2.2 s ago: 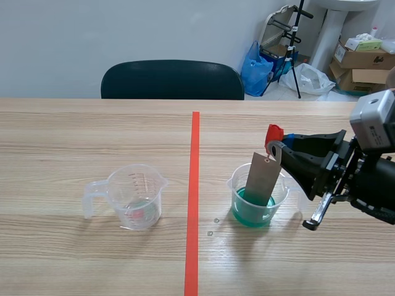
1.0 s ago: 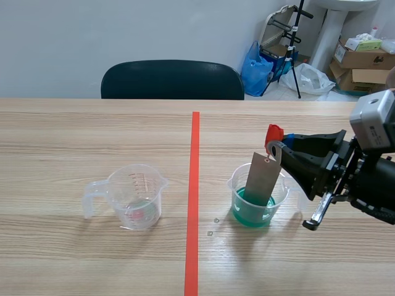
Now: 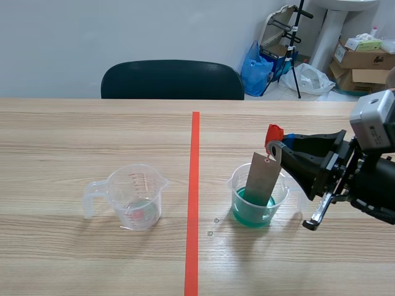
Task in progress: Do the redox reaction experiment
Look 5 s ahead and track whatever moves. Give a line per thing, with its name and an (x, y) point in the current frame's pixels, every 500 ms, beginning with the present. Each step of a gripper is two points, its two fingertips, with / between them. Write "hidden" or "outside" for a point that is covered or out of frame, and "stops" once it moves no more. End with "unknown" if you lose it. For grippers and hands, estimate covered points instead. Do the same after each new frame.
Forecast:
metal plate with red clip: (264, 171) (264, 171) (265, 160) (273, 136) (285, 114) (296, 102) (299, 98) (297, 101) stops
robot's right gripper: (275, 141)/(276, 141) (275, 141)/(276, 141) (281, 132)/(281, 131) (294, 91)/(295, 90) (304, 63)/(305, 61) (321, 42)/(322, 41) stops

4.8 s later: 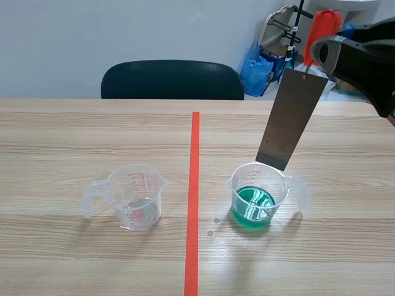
robot's left gripper: outside outside outside outside outside outside (86, 162)/(86, 162) (195, 141)/(195, 141) (234, 140)/(234, 140) (234, 143)/(234, 143) (105, 156)/(105, 156)

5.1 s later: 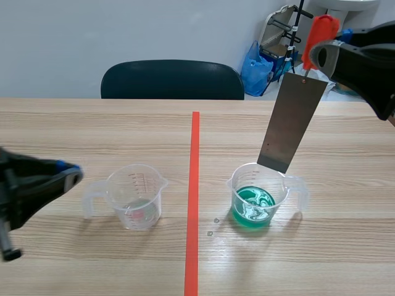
robot's left gripper: (73, 166)/(73, 166) outside outside outside stops

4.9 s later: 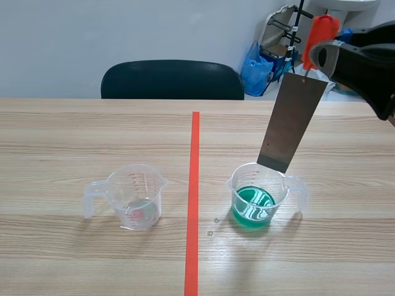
metal plate with red clip: (297, 105) (292, 114) (286, 123) (278, 130) (271, 137) (268, 148) (266, 159) (265, 168) stops
robot's right gripper: (322, 46)/(322, 45) (315, 58)/(316, 57) (304, 74)/(304, 73) (294, 79)/(295, 78) (287, 84)/(288, 83) (283, 104)/(284, 103) (274, 134)/(275, 133) (273, 137)/(274, 136) (272, 136)/(273, 135) (277, 138)/(278, 137) (277, 138)/(278, 137)

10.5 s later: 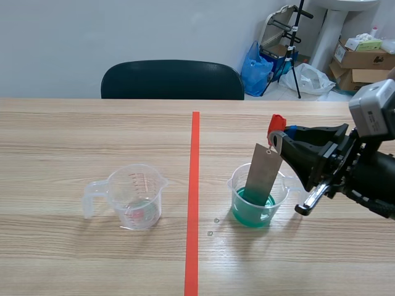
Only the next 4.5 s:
metal plate with red clip: (264, 166) (271, 155) (280, 134) (284, 114) (283, 110) (282, 107) stops
robot's right gripper: (277, 133)/(278, 132) (289, 118)/(290, 117) (303, 87)/(304, 86) (305, 68)/(306, 67) (303, 48)/(304, 47) stops

